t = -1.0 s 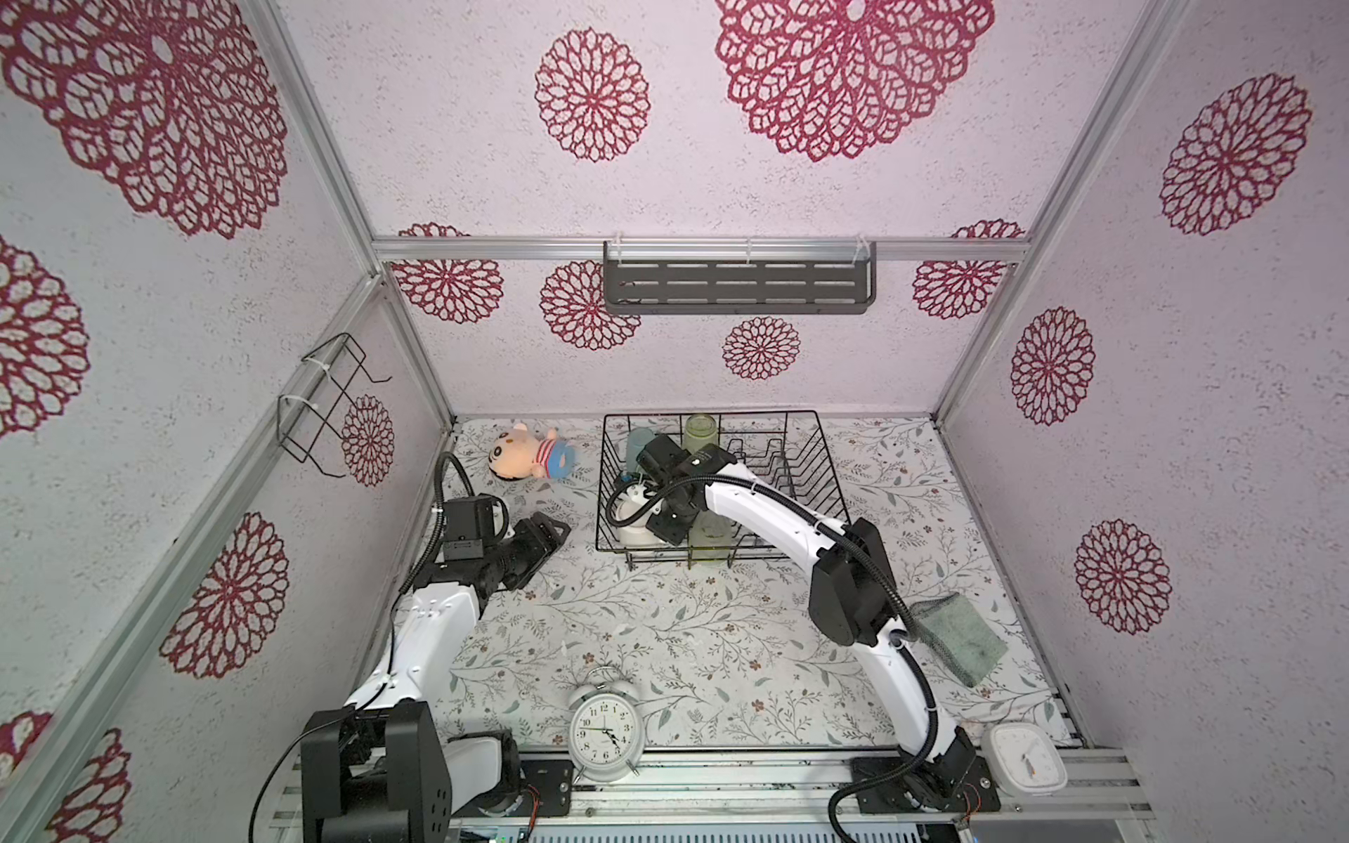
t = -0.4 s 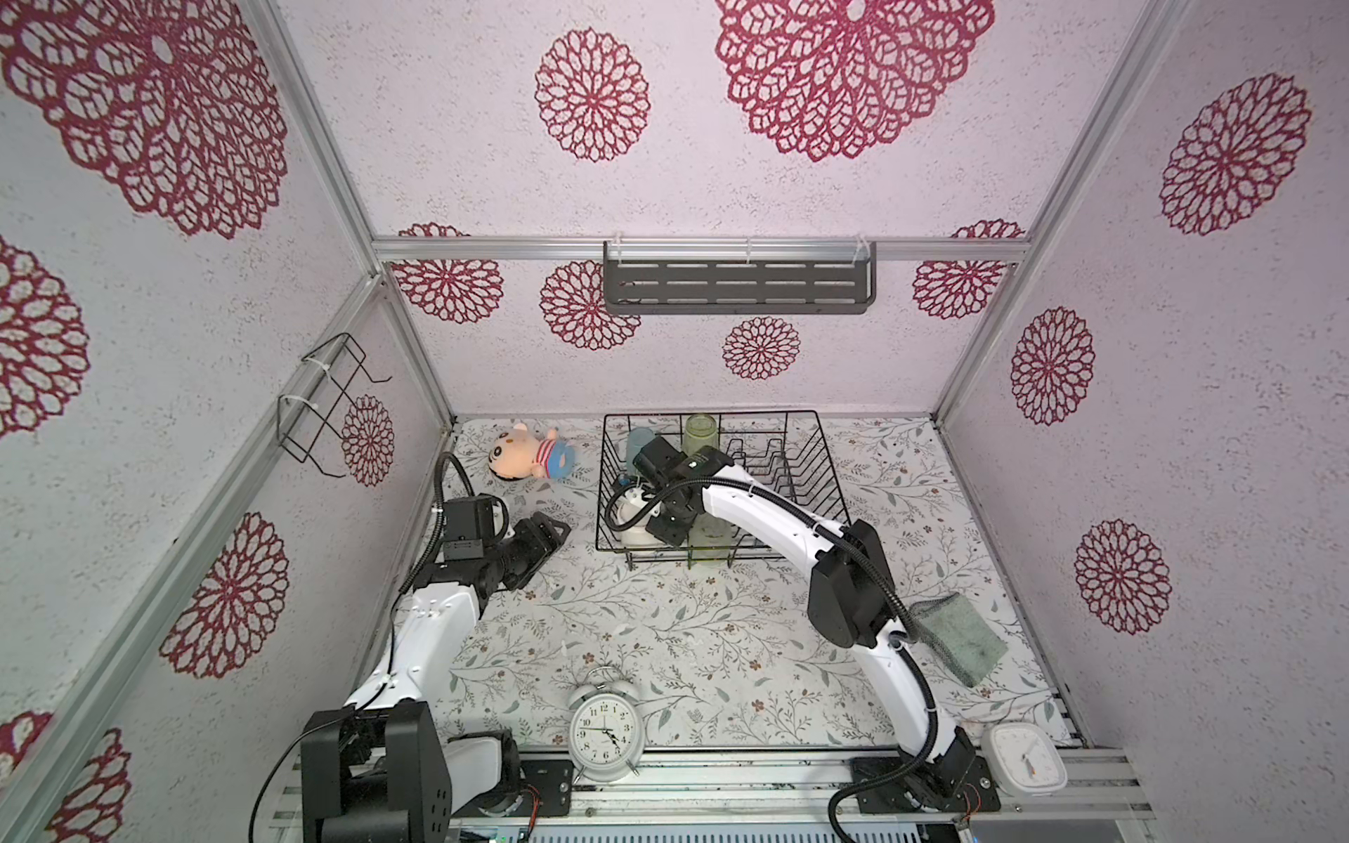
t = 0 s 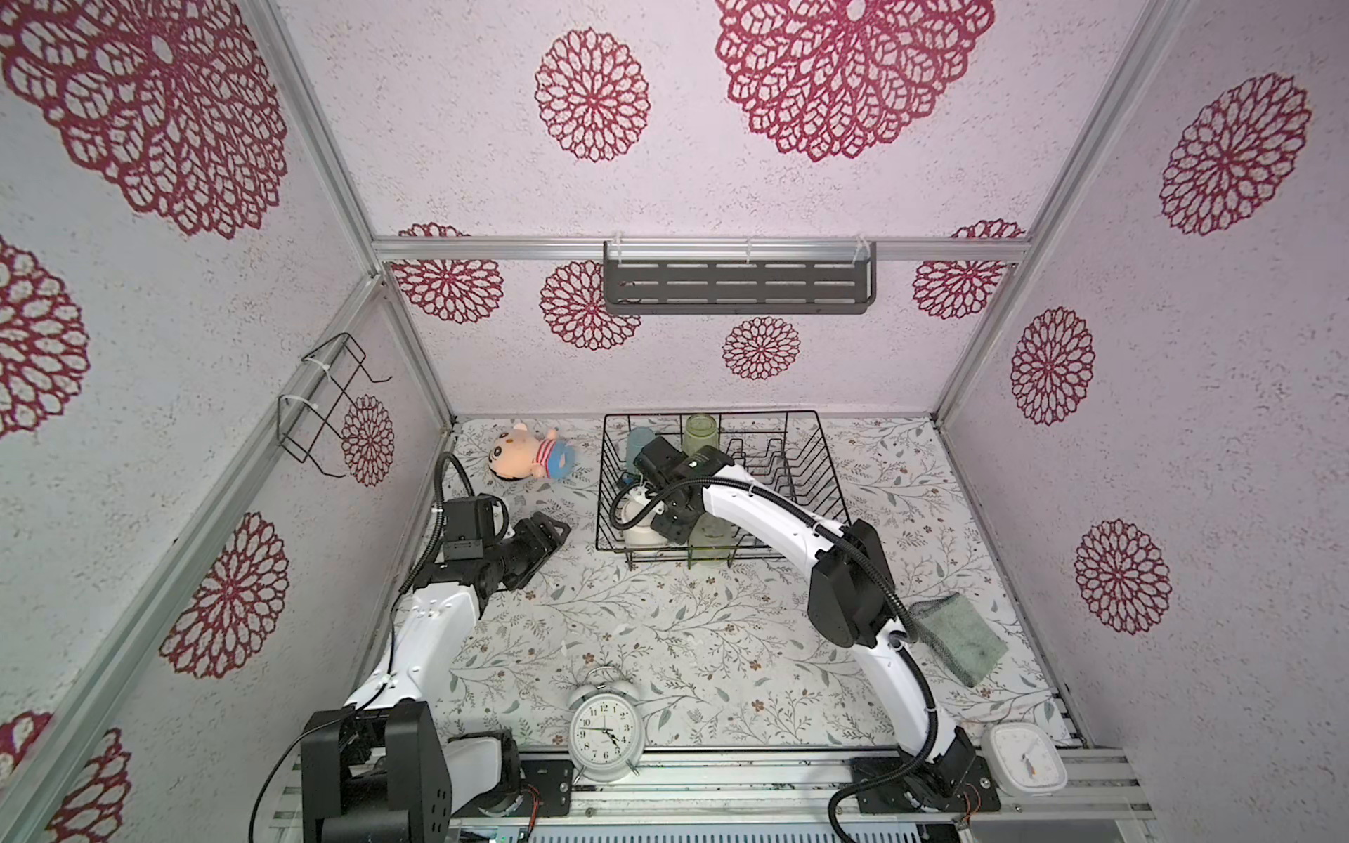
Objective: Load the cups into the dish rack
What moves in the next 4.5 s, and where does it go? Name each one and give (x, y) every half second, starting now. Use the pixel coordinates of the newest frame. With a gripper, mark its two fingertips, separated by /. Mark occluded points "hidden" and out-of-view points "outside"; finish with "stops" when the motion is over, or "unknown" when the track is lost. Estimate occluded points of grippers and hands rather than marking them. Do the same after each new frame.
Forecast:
robot's left gripper: (543, 555)/(568, 528) (533, 553)/(560, 525) (505, 537)/(556, 512) (502, 530)/(561, 518) (507, 526)/(566, 528) (485, 533)/(540, 530) (492, 519)/(545, 517) (474, 524)/(526, 517) stops
robot's right gripper: (673, 528)/(679, 517) (667, 519)/(678, 501) (712, 498)/(759, 461) (873, 508)/(936, 517) (892, 555)/(952, 570) (859, 540)/(911, 540) stops

